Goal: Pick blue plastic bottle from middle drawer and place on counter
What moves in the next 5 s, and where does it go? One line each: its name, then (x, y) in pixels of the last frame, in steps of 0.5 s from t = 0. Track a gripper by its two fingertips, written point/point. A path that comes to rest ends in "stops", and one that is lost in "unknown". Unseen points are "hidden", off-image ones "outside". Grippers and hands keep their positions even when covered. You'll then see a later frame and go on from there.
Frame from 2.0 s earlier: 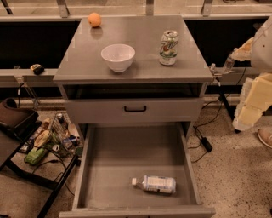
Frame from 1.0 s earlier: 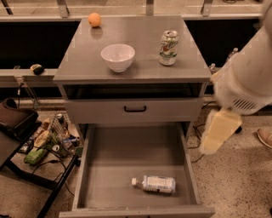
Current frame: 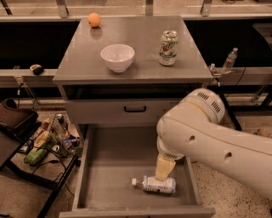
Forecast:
clear plastic bottle with blue label: (155, 184) (155, 184) (155, 184) (155, 184) (155, 184) (155, 184) (155, 184) (155, 184) (155, 183) (156, 181) (156, 179)
robot gripper with yellow fingers: (160, 179)/(167, 128) (150, 186)/(158, 139) (141, 194)/(149, 150) (130, 202)/(138, 163) (127, 200)/(135, 165) (129, 196)/(136, 164) (134, 193)/(141, 162) (143, 197)/(147, 167) (147, 196)/(150, 169) (149, 192)/(152, 170) (151, 188)/(153, 171)

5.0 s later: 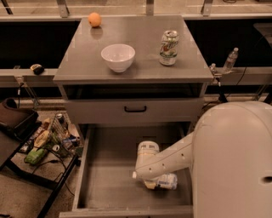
clear plastic bottle with blue label: (156, 179) (159, 175) (160, 162) (159, 149) (158, 143) (154, 114) (162, 84) (168, 65) (168, 51) (165, 43) hidden
robot gripper with yellow fingers: (151, 188)/(153, 171) (153, 184)/(157, 166) (152, 170)/(158, 149) (149, 156)/(157, 134) (147, 149)/(156, 127) (142, 119)/(157, 98) (147, 88)/(167, 69) (154, 70)/(174, 52) (152, 58)/(173, 40) (142, 39)/(163, 25) (122, 1)/(140, 0)

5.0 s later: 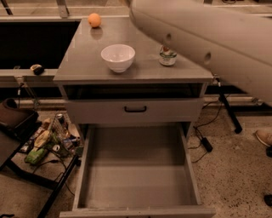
clear plastic bottle with blue label: hidden (116, 3) (105, 1) hidden hidden hidden hidden hidden hidden hidden hidden

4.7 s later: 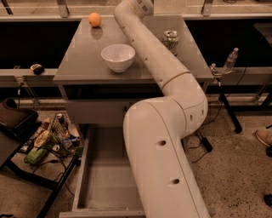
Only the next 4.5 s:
clear plastic bottle with blue label: hidden hidden (130, 9) (129, 14) (129, 17) stops
robot gripper with yellow fingers: (122, 3)/(138, 0) (122, 6)/(138, 3) (122, 9)/(138, 6) (121, 14)/(137, 12) (120, 16)/(137, 15) (120, 17)/(137, 17) (119, 18)/(139, 17) (117, 18)/(143, 16) (114, 16)/(151, 13) (111, 14)/(156, 11)

